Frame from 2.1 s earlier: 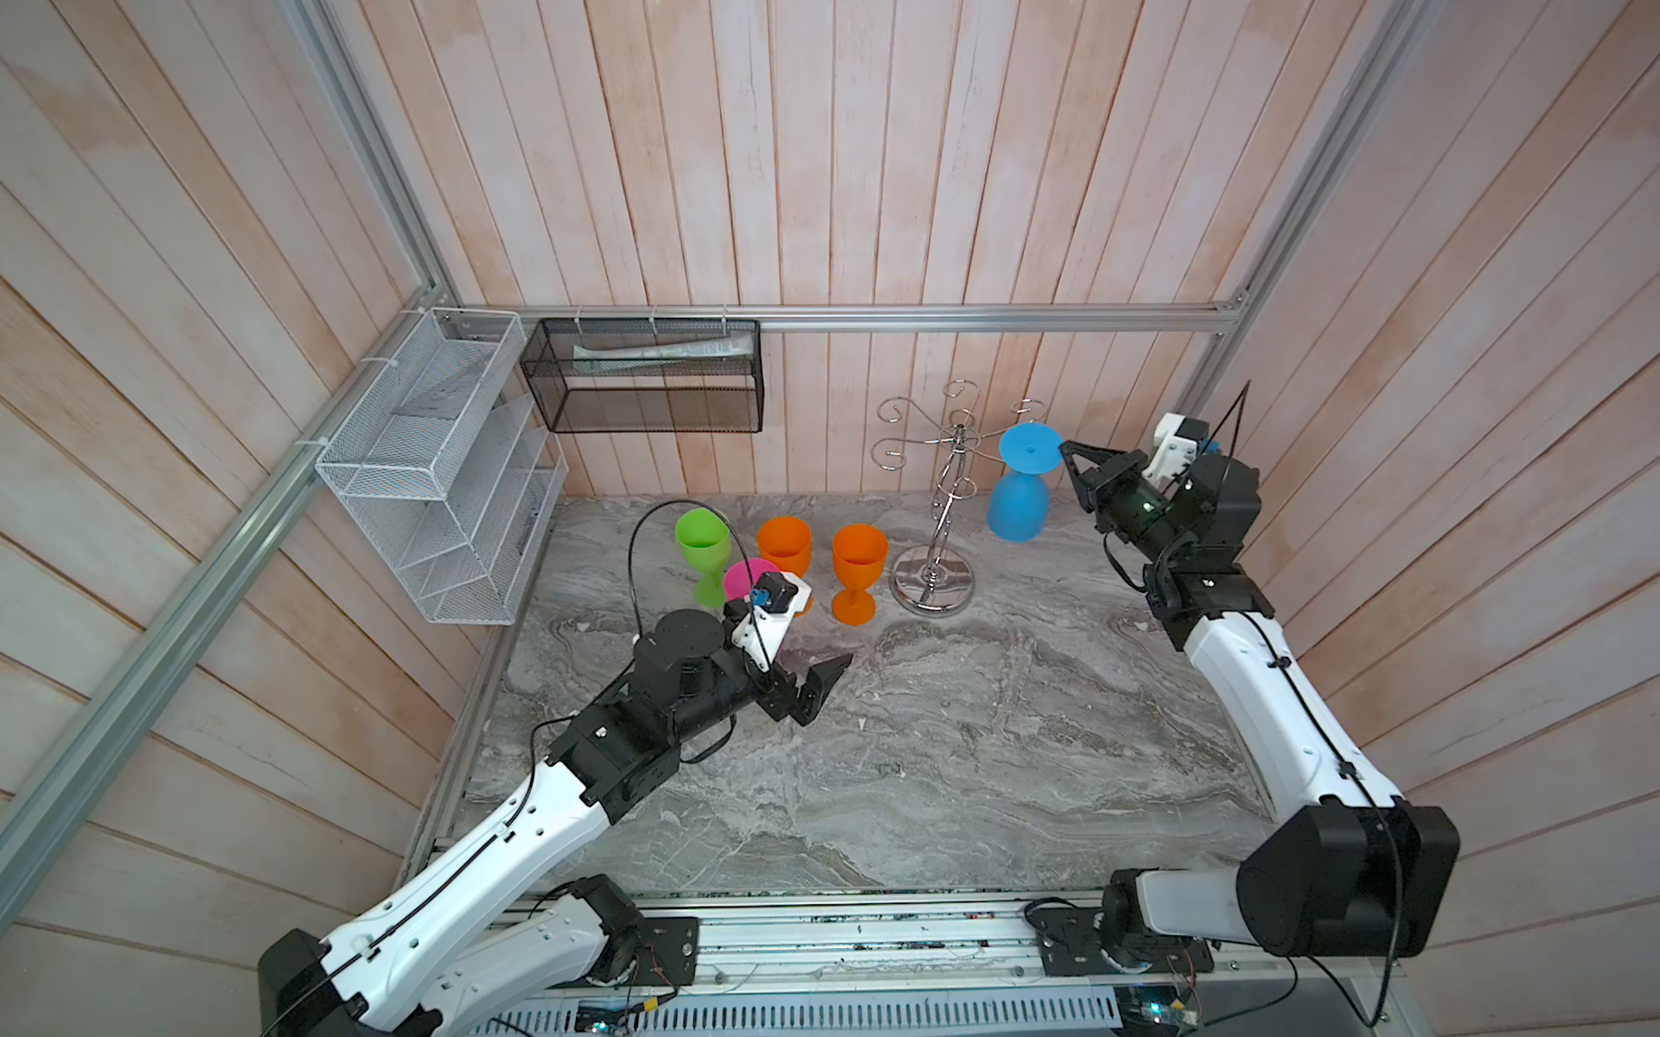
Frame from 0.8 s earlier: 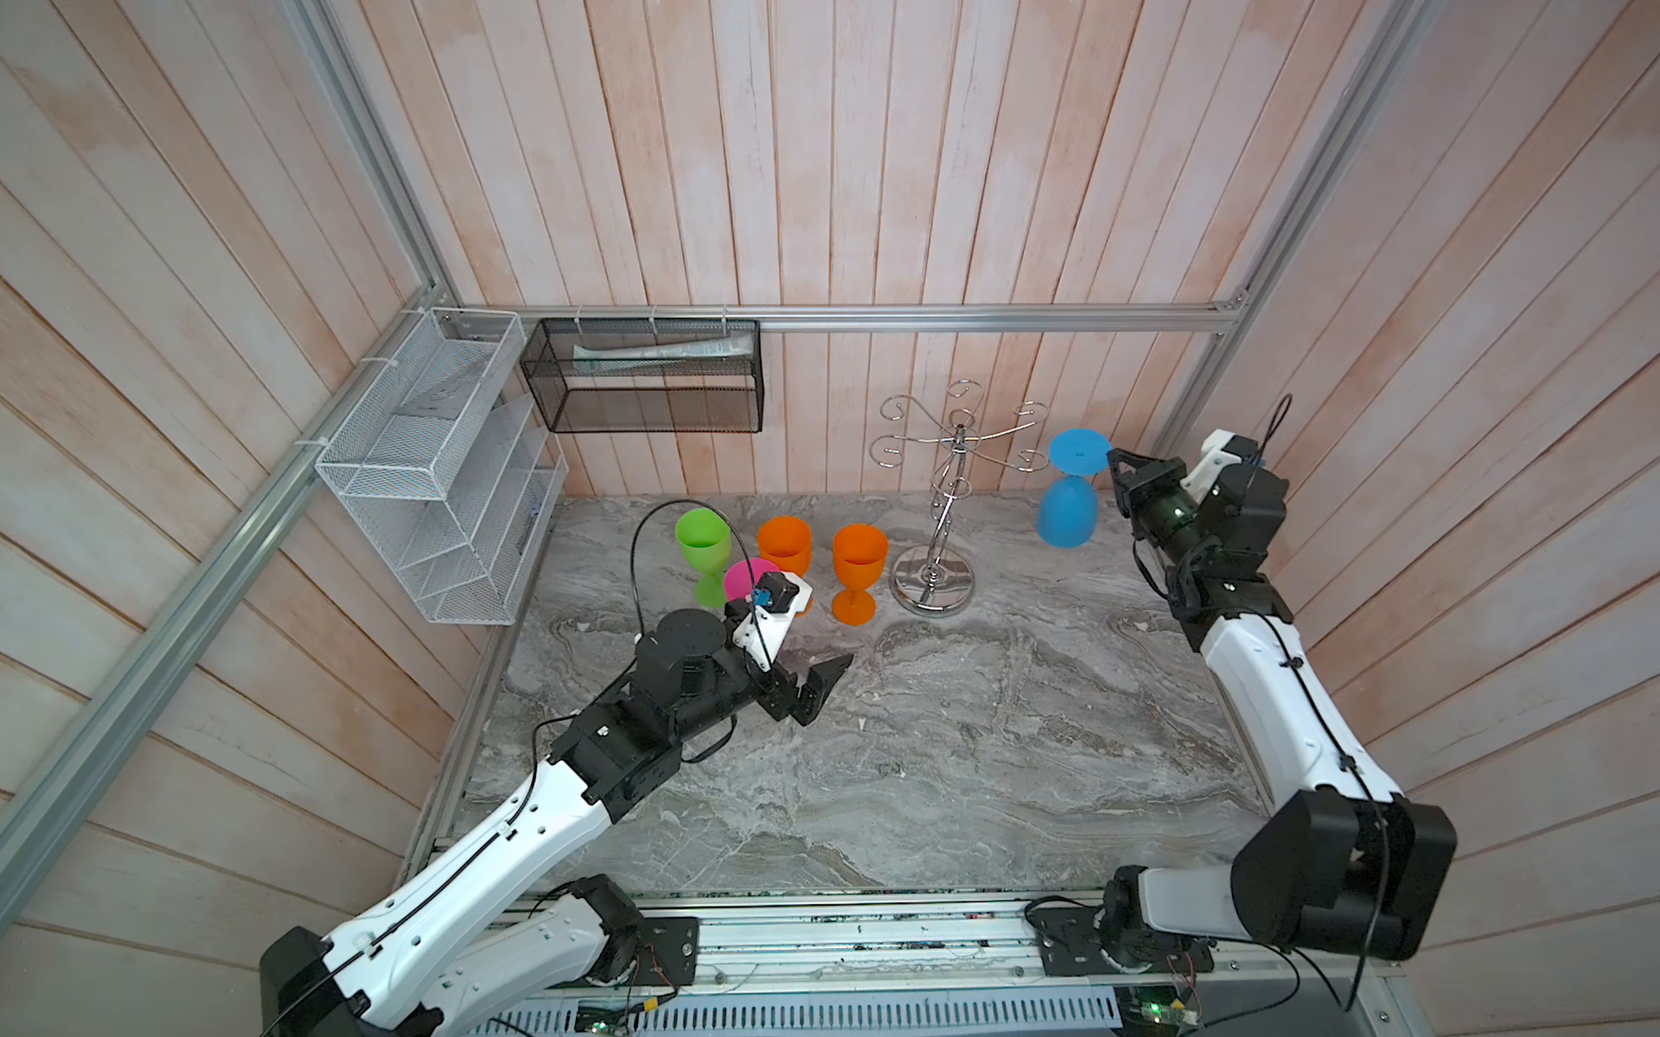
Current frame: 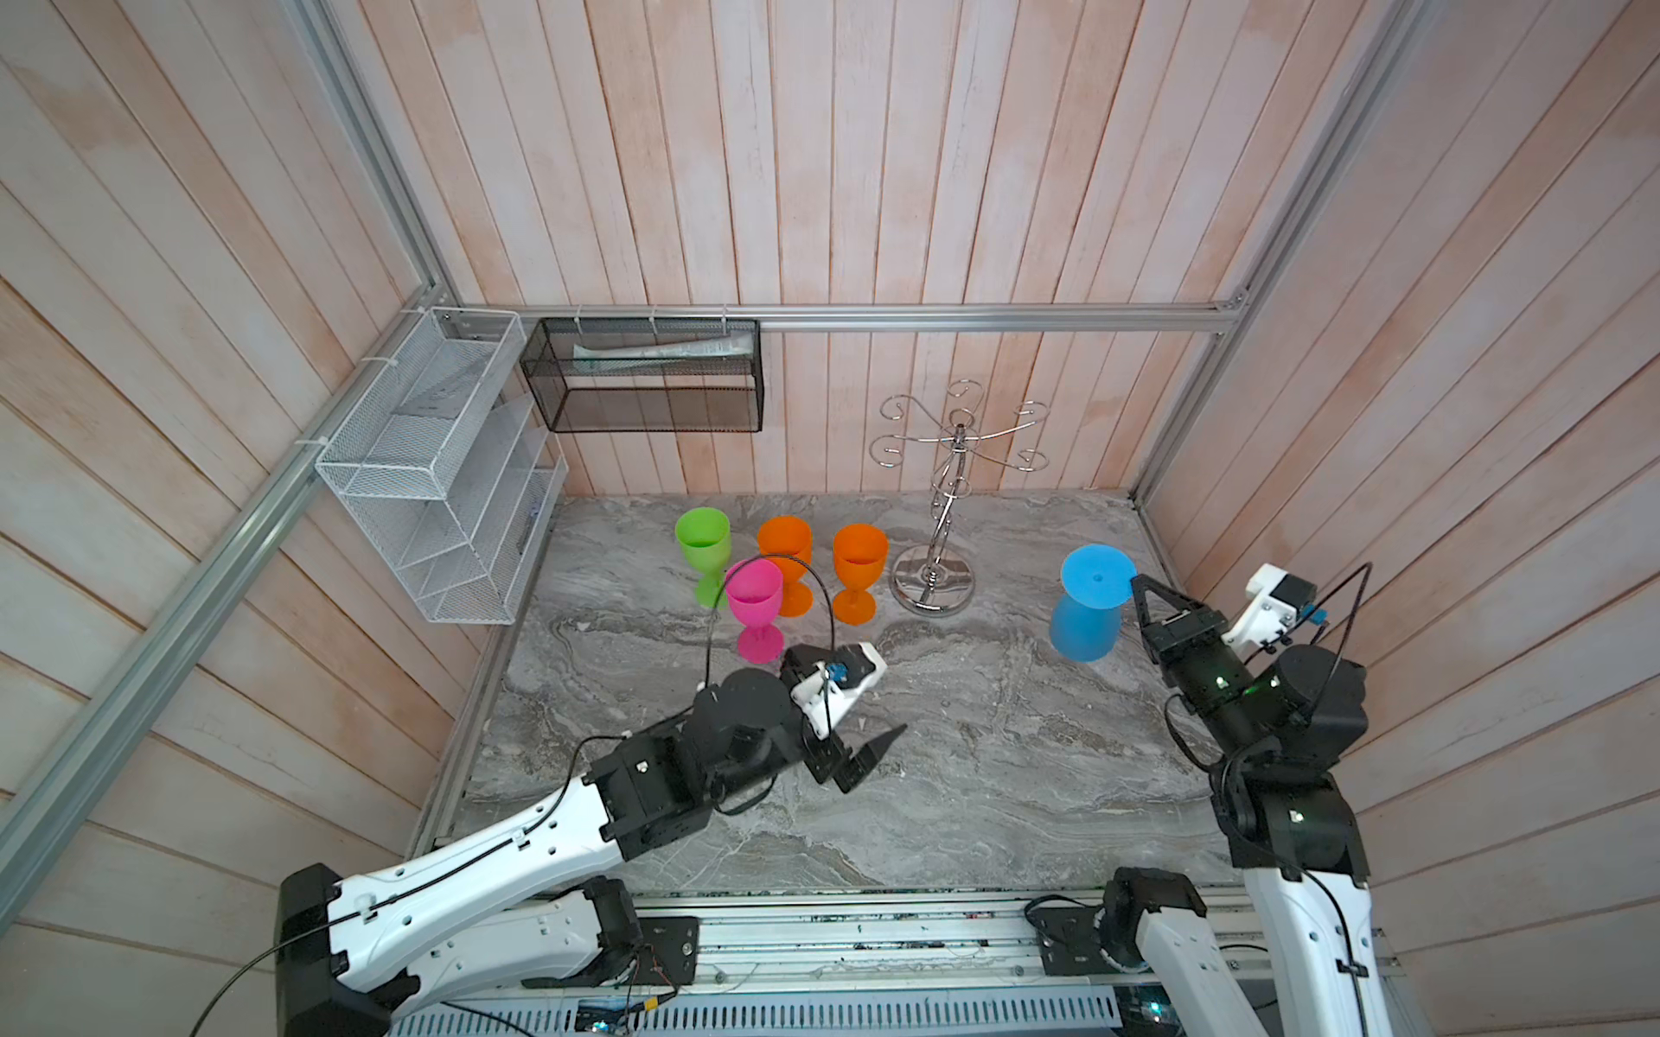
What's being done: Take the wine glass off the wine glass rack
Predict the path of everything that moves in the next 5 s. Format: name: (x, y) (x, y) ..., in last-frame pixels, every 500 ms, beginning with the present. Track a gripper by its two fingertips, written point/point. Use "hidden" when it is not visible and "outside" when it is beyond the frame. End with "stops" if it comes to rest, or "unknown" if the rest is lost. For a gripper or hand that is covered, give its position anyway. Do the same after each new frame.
blue wine glass: (1092, 607) (1025, 684) (987, 686) (954, 686) (951, 683) (949, 680) (953, 682) (959, 687) (931, 665) (875, 627) (855, 626)
robot's left gripper: (852, 658)/(902, 728) (909, 712)/(930, 772) (927, 675)/(941, 719) (927, 662)/(936, 703) (932, 652)/(937, 685) (939, 646)/(942, 665) (943, 653)/(943, 655) (932, 645)/(932, 647) (860, 623)/(862, 625) (789, 608)/(792, 609) (777, 621)/(779, 621)
robot's right gripper: (1138, 578)/(1138, 579) (1063, 650)/(1063, 650) (995, 654)/(995, 654) (987, 644)/(987, 645) (984, 642)/(984, 643) (981, 639)/(981, 639) (979, 634)/(979, 634) (981, 611)/(991, 624) (1028, 588)/(1045, 593) (990, 609)/(1006, 604) (927, 636)/(942, 629)

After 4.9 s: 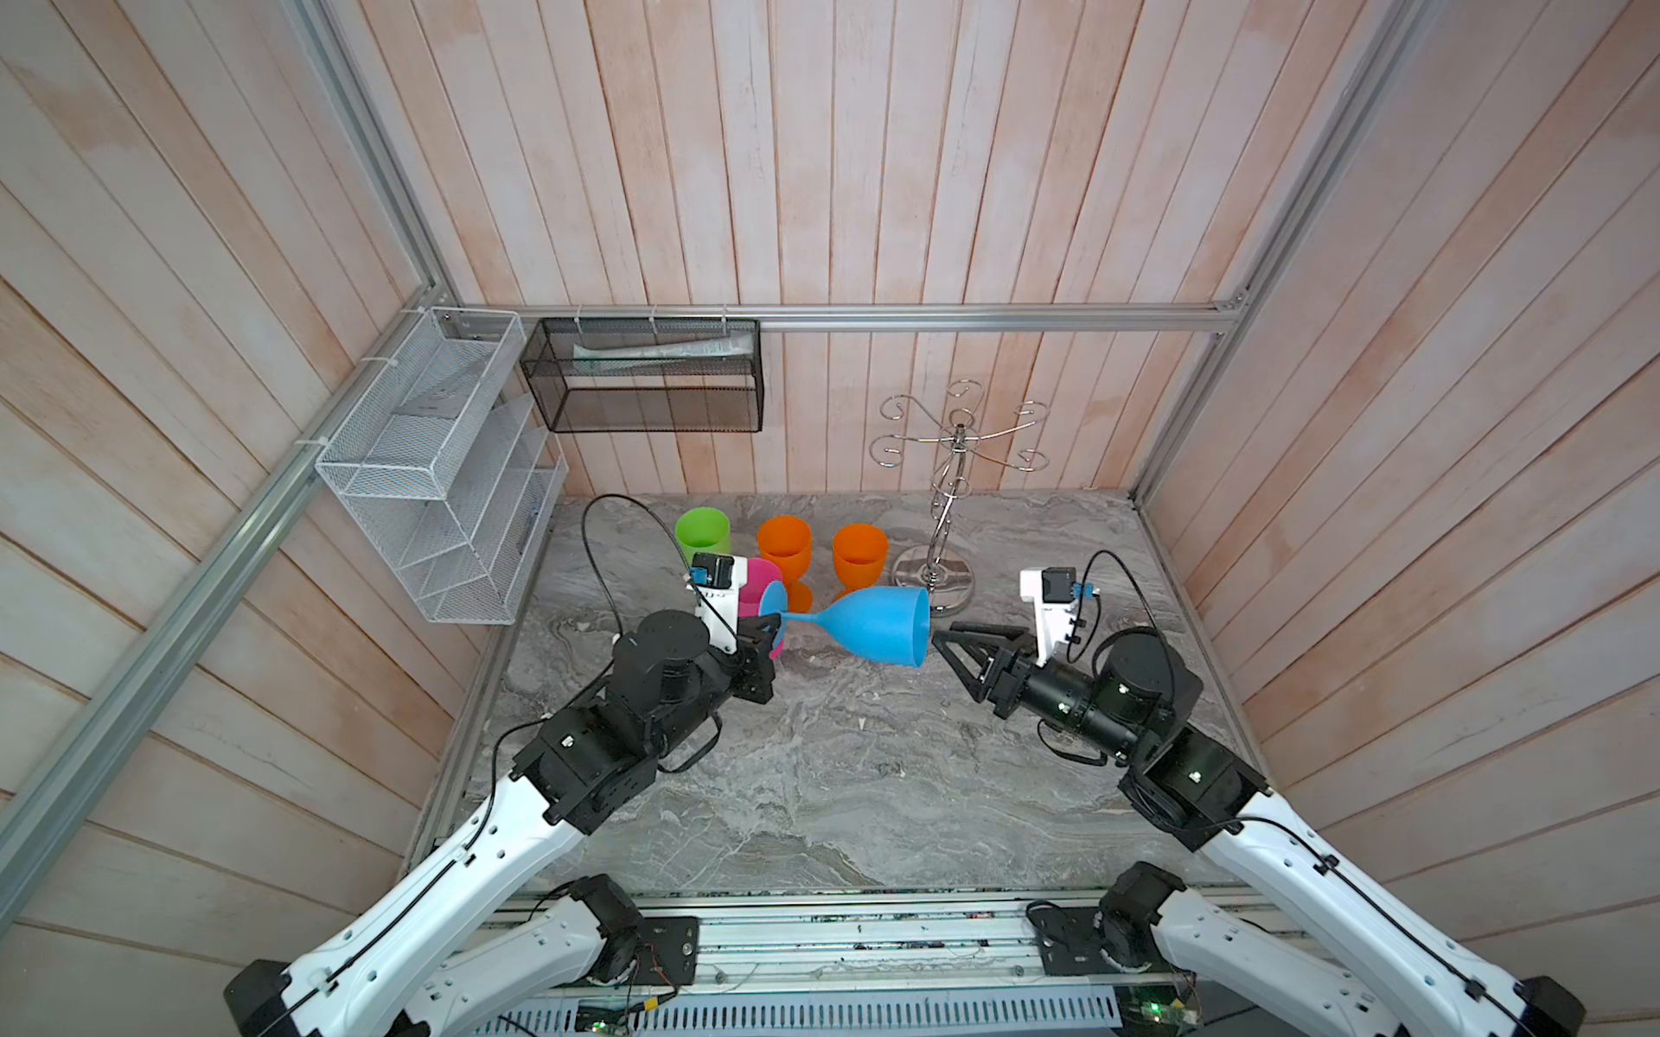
robot's left gripper: (776, 619)/(778, 620) (775, 626)/(778, 627) (731, 619)/(782, 629) (671, 624)/(747, 635) (661, 636)/(737, 651) (664, 643)/(739, 658) (666, 644)/(740, 660) (667, 644)/(741, 660) (655, 644)/(733, 658) (624, 638)/(704, 639) (599, 630)/(670, 609)
robot's right gripper: (936, 635)/(952, 627) (912, 624)/(914, 623) (897, 600)/(898, 600) (909, 597)/(910, 597) (871, 605)/(872, 605) (861, 599)/(862, 599) (851, 593)/(852, 593) (840, 591)/(863, 583) (834, 572)/(880, 553) (948, 591)/(1017, 570) (1084, 627)/(1153, 642)

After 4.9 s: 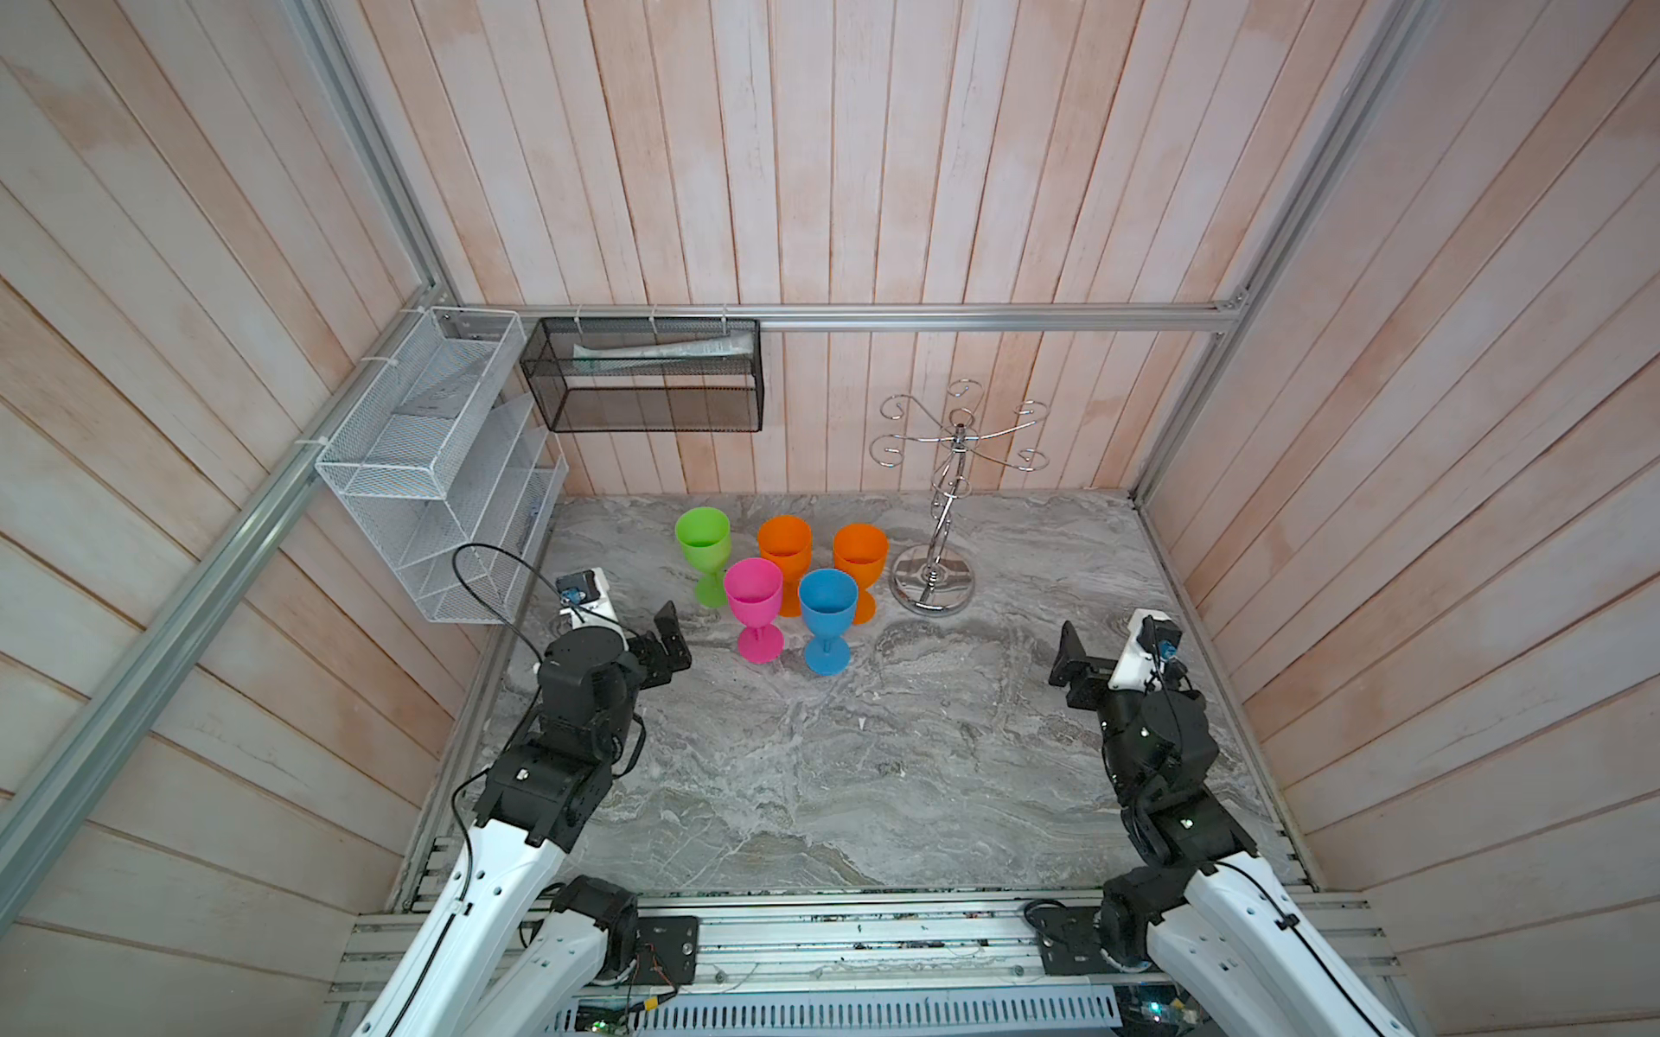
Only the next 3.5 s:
robot's left gripper: (596, 626)/(671, 608) (592, 642)/(652, 611) (561, 658)/(621, 626) (579, 635)/(641, 617) (612, 632)/(675, 628) stops
robot's right gripper: (1068, 624)/(1139, 634) (1104, 643)/(1167, 669) (1096, 637)/(1157, 661) (1097, 630)/(1159, 653) (1080, 624)/(1142, 640) stops

